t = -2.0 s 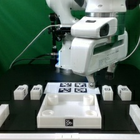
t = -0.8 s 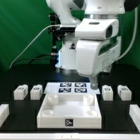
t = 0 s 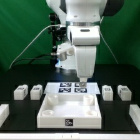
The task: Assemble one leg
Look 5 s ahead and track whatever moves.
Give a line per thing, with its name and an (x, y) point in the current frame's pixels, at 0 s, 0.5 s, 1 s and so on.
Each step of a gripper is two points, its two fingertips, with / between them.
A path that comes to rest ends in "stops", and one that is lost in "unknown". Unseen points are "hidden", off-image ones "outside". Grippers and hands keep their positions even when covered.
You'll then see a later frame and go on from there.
white square tabletop: (70, 110) (70, 111) (70, 111) (72, 113) (77, 114) (98, 118) (105, 121) stops
gripper: (82, 86)/(80, 77) (71, 104)/(70, 94) (70, 103)/(70, 97) (70, 100)/(70, 99) (71, 100)/(71, 99) (97, 105)/(97, 104) (101, 108)/(101, 107) (101, 112)/(99, 104) (101, 113)/(99, 103) (100, 113)/(98, 103) (105, 98)/(114, 90)

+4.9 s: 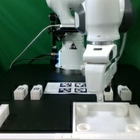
white table leg with tags: (124, 93) (124, 93) (124, 93) (124, 93) (124, 93) (125, 93) (127, 92) (126, 91) (124, 81) (126, 80) (119, 76)
gripper: (102, 101)/(108, 92) (121, 95)/(138, 90) (119, 94)/(138, 90) (120, 91)/(139, 87) (120, 90)/(139, 88) (121, 94)/(139, 92) (126, 94)/(134, 93) (126, 94)/(134, 93) (120, 81)/(130, 79) (122, 77)/(132, 75) (114, 64)/(127, 62)

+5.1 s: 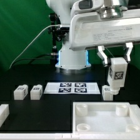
white table leg with tags: (117, 75) (119, 87) (132, 103) (134, 109) (134, 113) (134, 114) stops
gripper: (112, 66)/(124, 64) (114, 83)/(126, 82) (128, 98)/outside (129, 100)/outside (128, 105)/(139, 103) (127, 105)/(139, 104) (120, 108)/outside (119, 108)/outside (122, 105)/outside (121, 108)/outside (123, 109)/outside

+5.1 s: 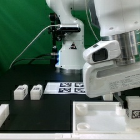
white square tabletop: (105, 120) (105, 121) (105, 121) (105, 121) (105, 121) (105, 121) (105, 121) (104, 121) (103, 121) stops
white table leg with tags: (134, 114) (133, 114) (132, 114) (134, 115) (134, 115) (135, 115) (134, 115) (133, 115) (131, 116) stops
gripper: (126, 108)/outside (125, 108)/(139, 106) (129, 107)/(139, 110) (131, 105)/outside (129, 108)/outside (120, 113)/outside (124, 113)/outside (127, 110)/outside (131, 109)/(139, 113) (127, 108)/outside (118, 112)/outside

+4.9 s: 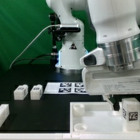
white square tabletop: (102, 121) (102, 121) (104, 121) (105, 121) (105, 121) (105, 121) (105, 121) (105, 121) (105, 120) (105, 120) (104, 121)
white table leg with tags: (131, 116) (131, 116) (133, 116) stops
gripper: (119, 111)/outside (119, 114)/outside (126, 112)/(139, 112) (132, 112)/(138, 117) (136, 112)/(139, 117) (124, 111)/outside (119, 111)/outside (129, 111)/outside (136, 111)/outside outside/(139, 118) (139, 103)/outside

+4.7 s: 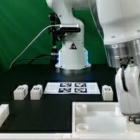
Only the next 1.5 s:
gripper: outside/(139, 121) (138, 98)/outside (138, 98)/outside (138, 98)/outside

